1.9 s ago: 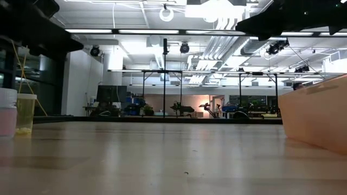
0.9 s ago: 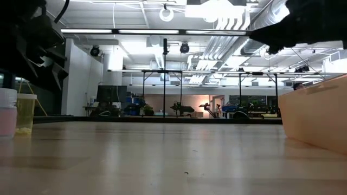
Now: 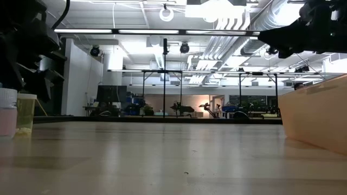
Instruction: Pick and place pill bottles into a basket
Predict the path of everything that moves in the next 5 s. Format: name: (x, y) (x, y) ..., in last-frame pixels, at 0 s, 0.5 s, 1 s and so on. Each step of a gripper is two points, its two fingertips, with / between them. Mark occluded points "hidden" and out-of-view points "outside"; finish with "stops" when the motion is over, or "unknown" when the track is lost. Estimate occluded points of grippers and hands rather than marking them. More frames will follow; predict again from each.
yellow pill bottle with white cap: (25, 115) (25, 115) (26, 115) (28, 115) (36, 109) (74, 80) (101, 56) (106, 45) (107, 42) (111, 41) (113, 32)
robot's left gripper: (50, 100)/(20, 88) (46, 104)/(16, 90) (45, 110)/(17, 97) (44, 114)/(17, 103) (50, 104)/(32, 96) (83, 81)/(70, 76) (106, 44)/(98, 40) (109, 36)/(100, 31) (109, 35)/(101, 30) (112, 35)/(106, 30) (113, 25)/(108, 19)
robot's right gripper: (259, 34)/(257, 37) (259, 35)/(257, 37) (258, 36)/(257, 38) (258, 37)/(257, 39) (258, 37)/(257, 39) (258, 35)/(257, 37) (251, 41)/(249, 46) (203, 36)/(202, 42) (137, 29)/(138, 35) (118, 30)/(119, 37) (116, 30)/(119, 37)

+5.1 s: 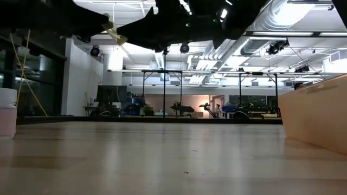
yellow pill bottle with white cap: (113, 30) (114, 27) (114, 26) (115, 26) (115, 26) (114, 26) (115, 27) (117, 30) (120, 33) (171, 29) (231, 28)
robot's left gripper: (114, 24)/(108, 17) (114, 20)/(109, 13) (114, 20)/(109, 13) (114, 20)/(109, 13) (114, 20)/(109, 13) (114, 20)/(109, 13) (113, 18)/(106, 9) (115, 19)/(101, 1) (113, 19)/(102, 3) (112, 20)/(101, 4) (112, 19)/(99, 2)
robot's right gripper: (116, 30)/(119, 36) (115, 27)/(119, 34) (115, 23)/(119, 32) (114, 26)/(119, 34) (115, 27)/(118, 34) (116, 28)/(117, 32) (115, 28)/(117, 31) (116, 28)/(118, 32) (124, 34)/(124, 39) (163, 33)/(163, 40) (253, 19)/(252, 27)

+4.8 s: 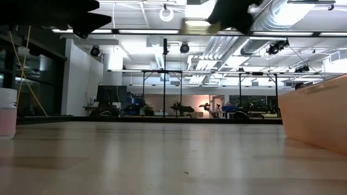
yellow pill bottle with white cap: (201, 27) (275, 31) (331, 43) (321, 70) hidden hidden hidden hidden hidden hidden hidden
robot's left gripper: (112, 19)/(99, 2) (112, 19)/(99, 2) (112, 19)/(99, 2) (112, 19)/(99, 2) (112, 19)/(99, 2) (112, 25)/(98, 10) (112, 25)/(98, 10) (111, 27)/(98, 14) (109, 39)/(96, 25) (113, 38)/(100, 20) (128, 52)/(121, 30)
robot's right gripper: (207, 24)/(207, 31) (322, 19)/(317, 28) outside (337, 71)/(330, 67) (340, 76)/(329, 71) (277, 66)/(268, 63) (214, 89)/(210, 88) (216, 33)/(214, 36) (261, 31)/(259, 34) (264, 32)/(262, 34) (264, 33)/(262, 35)

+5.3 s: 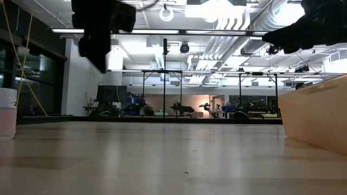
pink pill bottle with white cap: (4, 113) (4, 113) (4, 113) (4, 113) (4, 113) (10, 113) (156, 80) (222, 27) (236, 15) stops
robot's left gripper: (104, 74)/(109, 51) (32, 93)/(51, 81) (7, 92)/(25, 85) outside/(11, 104) outside (6, 117)/outside (151, 78)/(153, 74) (221, 27)/(229, 18) (230, 15)/(238, 2) (232, 19)/(241, 5) (233, 19)/(242, 4)
robot's right gripper: (264, 37)/(262, 38) (265, 44)/(263, 45) (265, 45)/(263, 46) (265, 45)/(263, 46) (264, 45)/(262, 46) (264, 46)/(262, 46) (268, 34)/(263, 36) (276, 15)/(262, 15) (269, 1)/outside (243, 9)/outside (233, 15)/(228, 1)

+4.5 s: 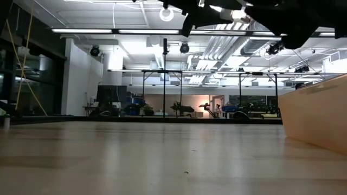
pink pill bottle with white cap: (237, 14) (238, 13) (238, 13) (239, 12) (256, 33) (295, 46) hidden hidden hidden hidden hidden
robot's left gripper: (232, 19)/(241, 5) (233, 19)/(242, 4) (234, 17)/(242, 1) (231, 21)/outside (203, 30)/(215, 14) (199, 28)/(208, 13) (194, 34)/(204, 19) (193, 36)/(202, 21) (190, 38)/(199, 24) (185, 44)/(193, 31) (177, 52)/(185, 41)
robot's right gripper: (243, 9)/outside (233, 15)/(228, 1) (233, 10)/(230, 1) (232, 10)/(229, 3) (249, 30)/(242, 28) (309, 37)/(294, 42) outside outside outside/(321, 67) (297, 2)/(277, 9) (276, 23)/(267, 26)

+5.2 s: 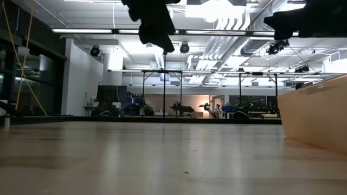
robot's left gripper: (173, 51)/(175, 33) (141, 29)/outside (37, 29)/outside outside outside outside outside/(0, 61) outside outside outside outside
robot's right gripper: (272, 16)/(264, 19) (271, 19)/(263, 22) (271, 21)/(263, 25) (271, 21)/(263, 27) (270, 21)/(262, 26) (270, 21)/(262, 26) (270, 25)/(262, 29) (271, 30)/(263, 33) (271, 33)/(263, 37) stops

